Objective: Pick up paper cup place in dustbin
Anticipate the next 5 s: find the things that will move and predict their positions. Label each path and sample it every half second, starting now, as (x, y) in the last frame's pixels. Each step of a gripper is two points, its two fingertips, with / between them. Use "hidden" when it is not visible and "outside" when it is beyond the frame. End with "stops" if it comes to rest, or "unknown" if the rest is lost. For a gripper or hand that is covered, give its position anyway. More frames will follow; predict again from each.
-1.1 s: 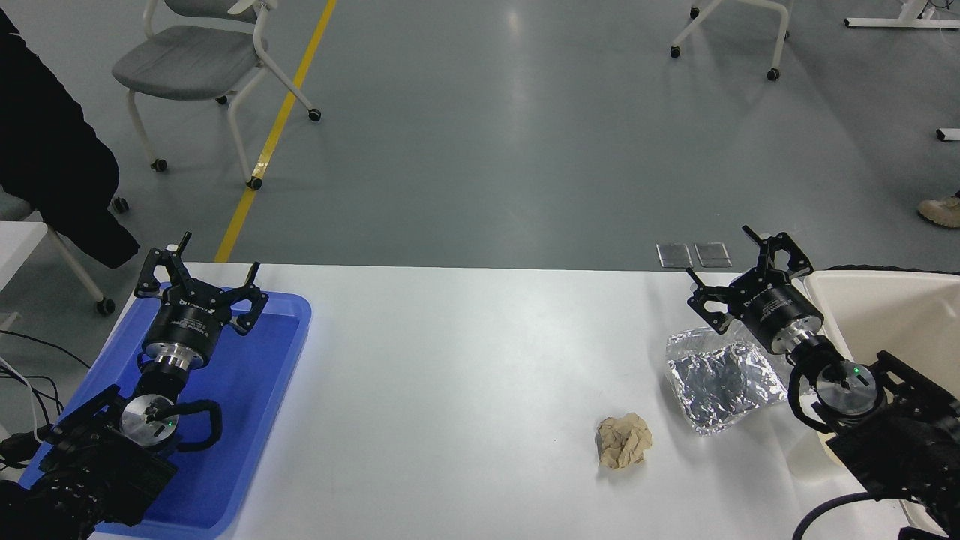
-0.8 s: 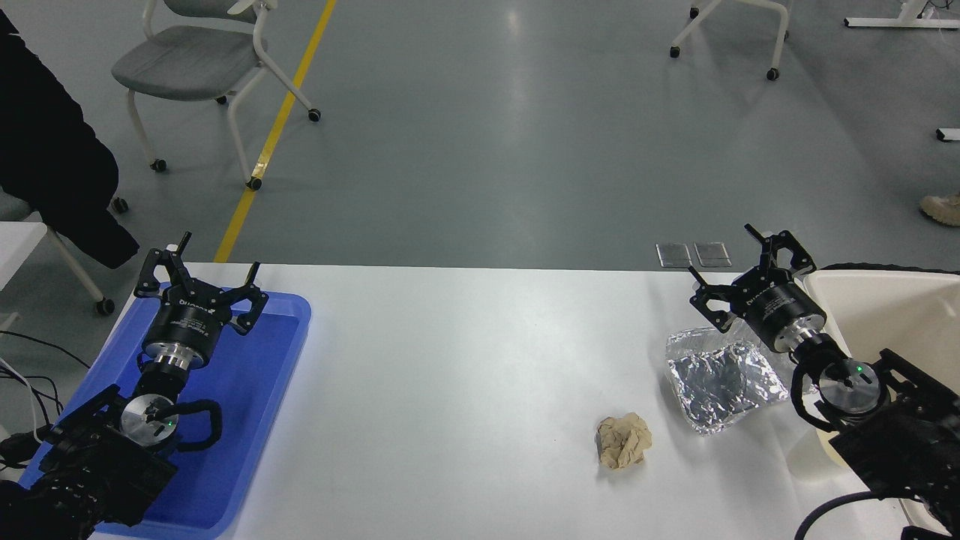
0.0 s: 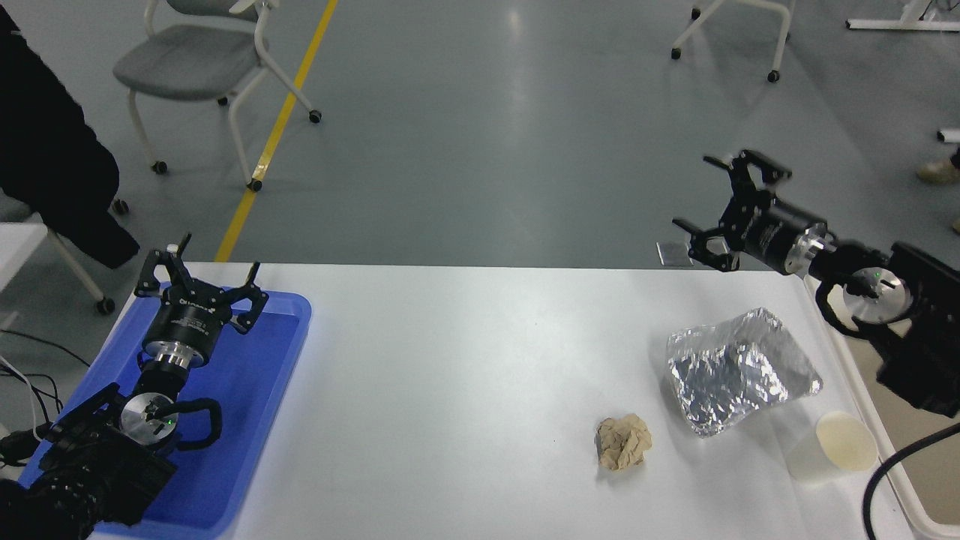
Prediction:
white paper cup: (830, 447) (830, 447) (830, 447) (830, 447) (830, 447) (830, 447) (830, 447) (830, 447) (831, 447) (848, 444) (874, 375)
robot's right gripper: (705, 167)/(673, 224) (662, 186)/(691, 237) (694, 271)/(763, 276) (714, 314)/(798, 310) (735, 321)/(825, 323) (824, 360)/(913, 357) (866, 404)/(946, 404) (854, 436)/(928, 438) (878, 446)/(878, 446) (877, 444)/(877, 444) (892, 379)/(892, 379)

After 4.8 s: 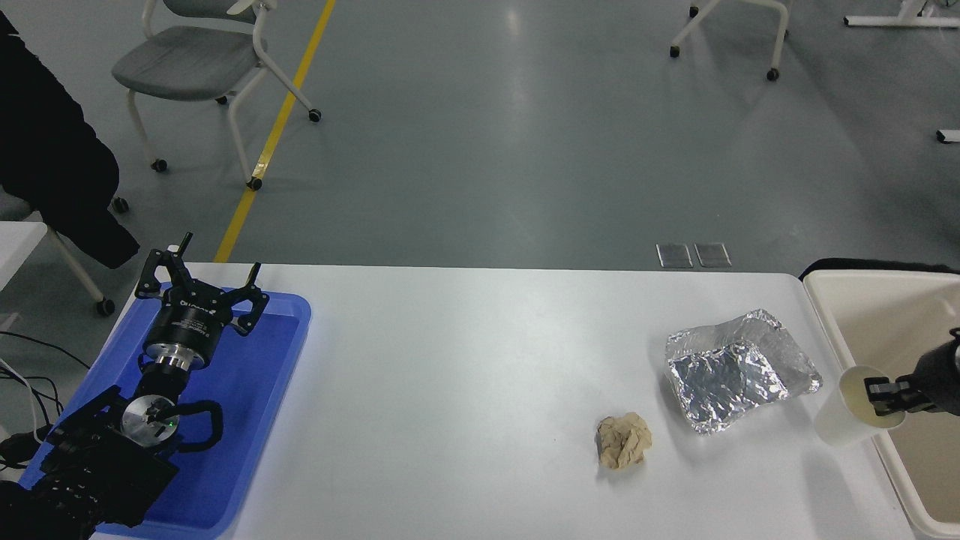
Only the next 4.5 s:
white paper cup: (857, 407) (904, 322) (943, 285) hidden hidden (950, 390) hidden hidden hidden hidden
robot's right gripper: (883, 415)/(883, 415) (936, 317)/(936, 317) outside outside outside outside (935, 398)/outside (928, 349)/outside (852, 311)/(937, 312) (736, 308)/(822, 305)

